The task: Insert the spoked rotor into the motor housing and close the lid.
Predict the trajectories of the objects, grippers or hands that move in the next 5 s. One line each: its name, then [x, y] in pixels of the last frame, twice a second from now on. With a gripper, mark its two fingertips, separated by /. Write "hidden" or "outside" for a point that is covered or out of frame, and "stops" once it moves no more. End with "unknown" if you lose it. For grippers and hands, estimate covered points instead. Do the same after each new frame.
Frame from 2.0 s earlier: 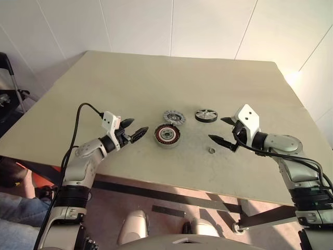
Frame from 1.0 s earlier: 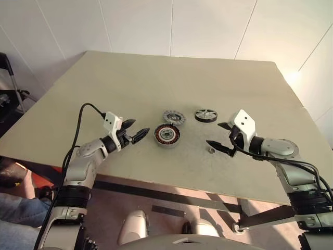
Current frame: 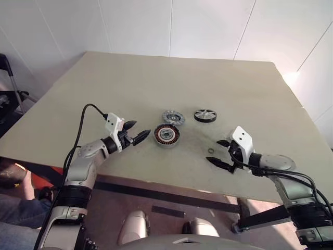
small metal bearing: [212, 151] [212, 150] [197, 132] [176, 129] [165, 133] stops
right gripper: [206, 157]/[216, 142] [209, 152]/[214, 145] [194, 134]/[198, 128] [173, 130]/[177, 125] [163, 134]/[166, 130] [159, 136]/[168, 119] [162, 129]/[169, 119] [165, 127]/[170, 120] [198, 113]/[202, 111] [213, 117]/[215, 115] [209, 113]/[211, 111]

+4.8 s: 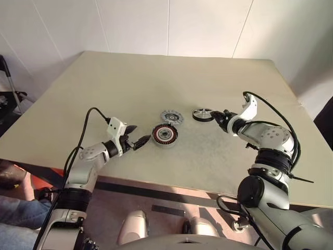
spoked rotor: [203, 115] [200, 113] [188, 118] [172, 126] [165, 130] [161, 129] [161, 130] [162, 131] [162, 133] stops
right gripper: [210, 114]/[212, 111] [207, 113]/[209, 111] [196, 118]/[198, 116] [181, 126]/[182, 124] [174, 129]/[175, 127] [169, 128]/[170, 126] [167, 127]/[168, 124] [169, 123]/[171, 120] [162, 126]/[168, 121] [156, 130]/[163, 124] [160, 122]/[167, 114]

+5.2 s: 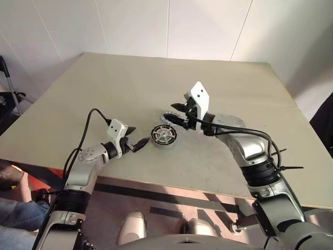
spoked rotor: [164, 134] [164, 134] [164, 134] [164, 134] [164, 134] [165, 129] [174, 131] [176, 133] [172, 130] stops
round motor housing: [164, 136] [164, 136] [164, 136] [164, 136] [164, 136] [165, 130] [173, 132] [175, 134] [171, 132] stops
gray motor lid: [171, 117] [171, 117] [171, 117] [171, 117] [171, 117] [181, 121] [190, 125] [194, 133] [194, 137] stops
left gripper: [150, 137]/[136, 128] [153, 137]/[139, 127] [154, 139]/[140, 129] [155, 141]/[140, 131] [154, 142]/[140, 132] [154, 142]/[140, 132] [155, 143]/[141, 133] [156, 143]/[142, 133] stops
right gripper: [163, 115]/[171, 105] [194, 122]/[193, 101] [184, 134]/[180, 113] [174, 143]/[170, 124] [174, 142]/[171, 132] [173, 139]/[172, 126] [181, 141]/[179, 128] [181, 143]/[181, 130] [173, 138]/[176, 125] [181, 130]/[185, 122] [201, 132]/[204, 131]

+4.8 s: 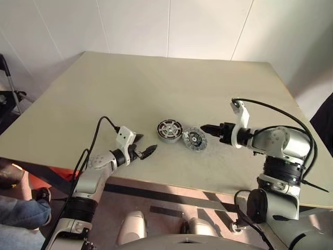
spoked rotor: [170, 129] [168, 130] [168, 131] [168, 131] [168, 131] [160, 129] [155, 128] stops
round motor housing: [170, 131] [168, 132] [168, 132] [168, 132] [168, 132] [160, 131] [156, 130] stops
gray motor lid: [194, 139] [193, 140] [193, 140] [193, 139] [191, 129] [178, 117] [162, 115] [156, 116] stops
right gripper: [200, 128]/[203, 126] [203, 140]/[206, 138] [201, 147]/[204, 146] [196, 146]/[198, 143] [190, 129]/[192, 127] [176, 118]/[178, 115] [165, 120]/[168, 118] [159, 121]/[164, 118] [153, 119]/[161, 115] [148, 117]/[158, 111] [147, 116]/[158, 110]

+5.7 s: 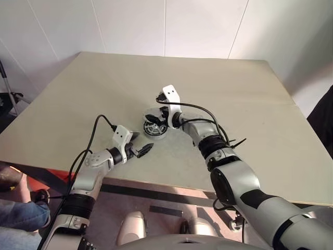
round motor housing: [156, 129] [155, 129] [154, 129] [155, 129] [157, 130] [159, 131] [159, 131] stops
gray motor lid: [155, 116] [153, 117] [153, 116] [154, 116] [157, 124] [158, 128] [159, 128] stops
right gripper: [145, 116]/[159, 108] [145, 117]/[158, 111] [146, 117]/[158, 109] [147, 116]/[158, 109] [151, 124]/[161, 115] [152, 130]/[162, 118] [153, 131]/[162, 119] stops

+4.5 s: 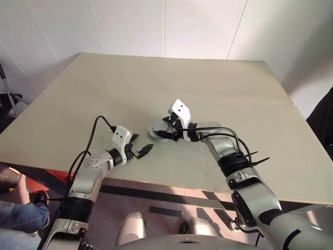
round motor housing: [160, 132] [161, 132] [161, 132] [161, 132] [162, 133] [166, 130] stops
gray motor lid: [160, 129] [161, 129] [161, 130] [161, 130] [162, 130] [167, 127] [164, 126] [165, 126] [163, 126] [164, 126] [168, 125]
left gripper: [153, 144]/[139, 134] [153, 145]/[139, 135] [154, 142]/[139, 133] [156, 112]/[148, 114] [150, 128]/[146, 127] [155, 135]/[151, 134] [146, 121]/[142, 121] [145, 112]/[140, 113] [142, 115]/[138, 115] [140, 116]/[137, 116] [138, 116]/[135, 116]
right gripper: [154, 131]/[162, 119] [155, 132]/[164, 120] [155, 133]/[163, 120] [155, 133]/[163, 120] [155, 133]/[164, 120] [160, 129]/[172, 117] [170, 118]/[182, 107] [166, 121]/[178, 110] [156, 130]/[168, 118] [156, 128]/[166, 117] [160, 126]/[169, 115]

